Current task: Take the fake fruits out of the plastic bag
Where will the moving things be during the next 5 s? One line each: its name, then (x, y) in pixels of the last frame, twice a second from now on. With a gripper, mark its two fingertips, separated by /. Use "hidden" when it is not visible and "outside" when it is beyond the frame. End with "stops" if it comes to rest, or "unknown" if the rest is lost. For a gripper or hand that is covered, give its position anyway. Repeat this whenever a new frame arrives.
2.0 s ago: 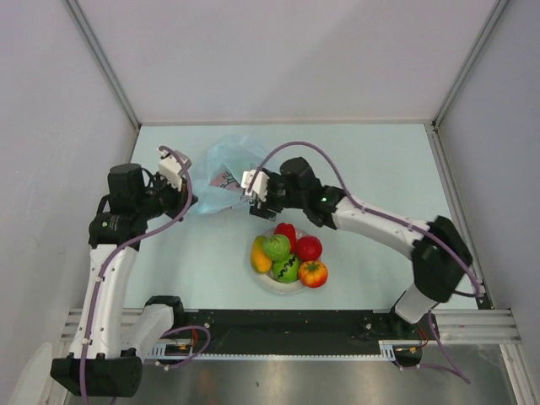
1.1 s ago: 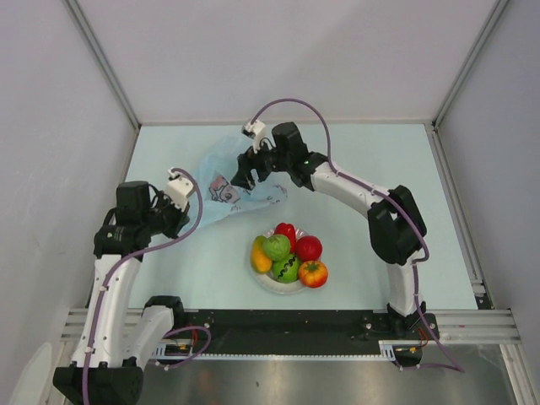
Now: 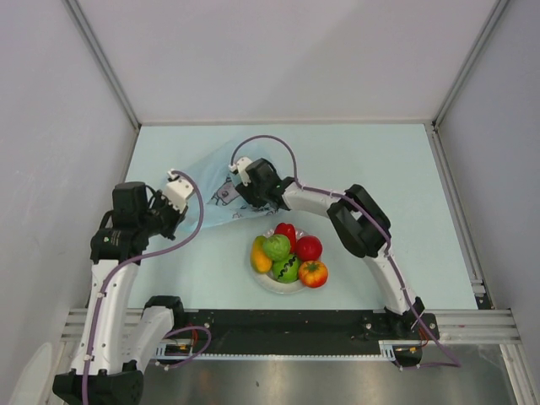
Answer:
light blue plastic bag: (231, 186) (242, 176) (280, 155) (286, 172) (291, 184) (287, 184) (282, 181) (281, 181) (280, 180) (287, 178) (284, 172)
green starfruit: hidden (243, 166) (289, 168) (293, 173) (293, 177) (294, 174) (294, 170) (291, 168) (286, 169) (284, 162) (291, 177)
robot's left gripper: (184, 216)/(184, 216) (191, 191)/(191, 191) (228, 154)/(228, 154) (251, 182)/(251, 182) (249, 185)/(249, 185) (244, 202)/(244, 202) (244, 204)/(244, 204) (242, 203)/(242, 203) (242, 203)/(242, 203) (242, 196)/(242, 196) (242, 181)/(242, 181)
robot's right gripper: (252, 201)/(261, 192) (267, 154)/(267, 154) (316, 104)/(317, 104) (301, 130)/(304, 127) (292, 175)/(292, 175) (287, 176)/(306, 170) (290, 164)/(310, 164) (285, 166)/(309, 166) (284, 162)/(293, 162) (280, 156)/(289, 153) (283, 159)/(291, 152)

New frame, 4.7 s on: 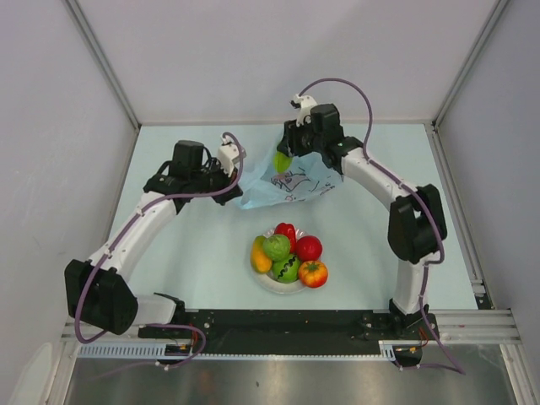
light blue plastic bag: (289, 177) (280, 169) (283, 166) (285, 170) (284, 172) (283, 173) (283, 174) (286, 174) (289, 174) stops
green starfruit: (283, 159) (297, 187) (308, 226) (306, 241) (302, 246) (304, 260) (318, 298) (326, 317) stops
orange-red tomato: (313, 273) (313, 273) (313, 273) (313, 273) (313, 273) (324, 277) (361, 289) (393, 294) (413, 293) (407, 286) (398, 287)
robot's left gripper: (242, 192)/(242, 192) (241, 180)/(241, 180) (237, 180)/(237, 180) (236, 188)/(236, 188) (234, 191)/(234, 191) (233, 191)/(233, 191) (233, 192)/(233, 192) (232, 191)/(232, 191) (231, 190)/(231, 190) (230, 190)/(230, 190) (228, 196)/(228, 196)
robot's right gripper: (279, 148)/(289, 144) (289, 173)/(297, 165) (304, 217)/(311, 214) (299, 229)/(305, 228) (295, 234)/(302, 233) (293, 234)/(306, 232) (294, 230)/(312, 227) (352, 253)/(366, 231) (391, 287)/(400, 262) (336, 308)/(323, 277) (332, 332)/(316, 303)

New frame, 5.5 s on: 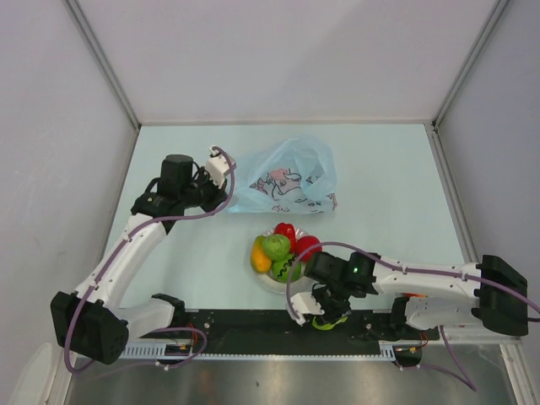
green starfruit: (329, 319) (312, 288) (302, 274) (308, 276) stops
orange-red tomato: (413, 286) hidden (406, 286) (398, 284) (404, 285) (402, 284) (403, 284) (403, 284) (401, 284) (402, 285) (397, 275)
robot's right gripper: (329, 321)/(323, 311) (316, 292)/(308, 282) (306, 281)/(298, 272) (313, 283)/(304, 275) (318, 286)/(300, 268) (317, 281)/(300, 261) (317, 282)/(301, 260) (318, 284)/(303, 257) (370, 283)/(367, 251) (390, 292)/(395, 267) (397, 290)/(401, 272)

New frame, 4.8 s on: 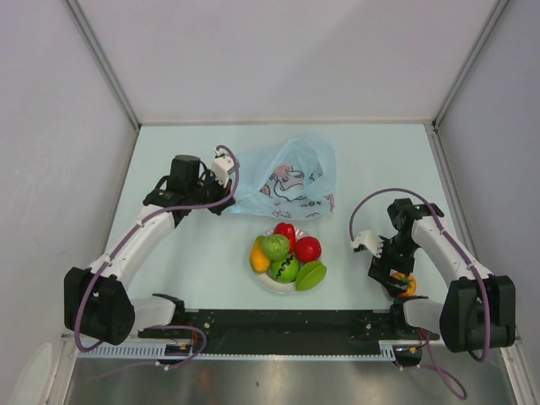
green starfruit: (310, 275) (310, 275) (310, 275) (310, 275) (310, 275) (312, 277) (313, 278) (314, 278) (314, 278) (314, 281) (329, 299)
orange-red tomato: (402, 285) (391, 265) (335, 260) (301, 264) (299, 266) (299, 266) (299, 266) (300, 270) (300, 272) (300, 268) (300, 266)
robot's right gripper: (392, 295)/(397, 270) (390, 278)/(392, 260) (322, 271)/(319, 248) (301, 276)/(297, 252) (300, 279)/(294, 254) (298, 278)/(293, 251) (300, 283)/(294, 251) (303, 282)/(297, 249) (306, 284)/(299, 251) (304, 277)/(301, 244) (304, 277)/(301, 245)

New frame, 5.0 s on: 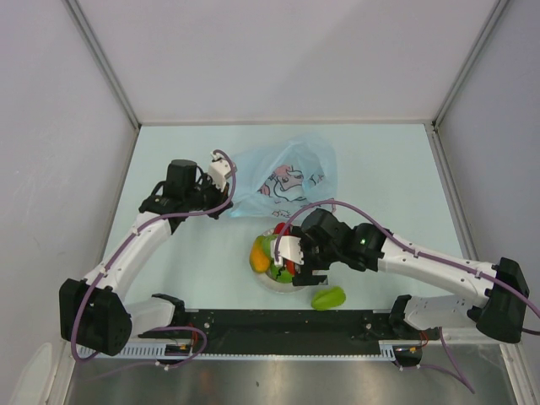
green starfruit: (328, 298) (335, 307) (337, 311) (337, 311) (337, 311) (337, 311) (331, 295) (320, 269) (326, 268) (339, 275) (341, 273)
orange-red tomato: (300, 266) (303, 269) (306, 270) (309, 272) (310, 274) (310, 274) (310, 274) (311, 274) (339, 291) (393, 293) (446, 279)
robot's right gripper: (304, 277)/(301, 245) (306, 279)/(302, 247) (312, 288)/(307, 256) (310, 286)/(305, 253) (330, 296)/(322, 263) (348, 327)/(331, 299) (343, 319)/(334, 305) (331, 282)/(323, 266) (313, 265)/(305, 250) (314, 264)/(307, 244) (355, 271)/(349, 241)

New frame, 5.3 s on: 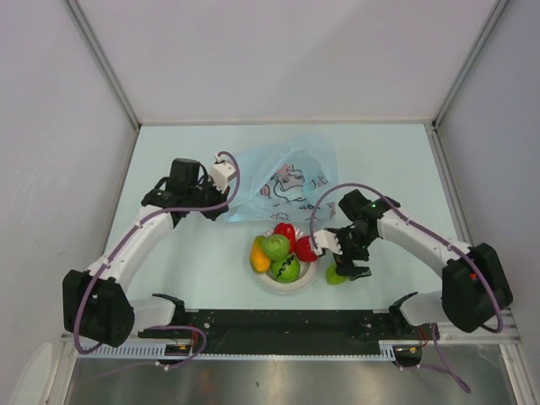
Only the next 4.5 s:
green starfruit: (341, 273) (336, 260) (330, 244) (319, 232) (306, 221) (304, 223) (303, 226) (302, 225) (297, 225) (294, 225)
orange-red tomato: (472, 274) (487, 265) stops
robot's right gripper: (350, 279)/(341, 252) (343, 273)/(339, 263) (342, 257)/(340, 245) (311, 218)/(314, 209) (303, 217)/(308, 210) (301, 220)/(306, 216) (300, 224)/(305, 221) (297, 231)/(312, 226) (293, 236)/(306, 227) (293, 235)/(307, 225)

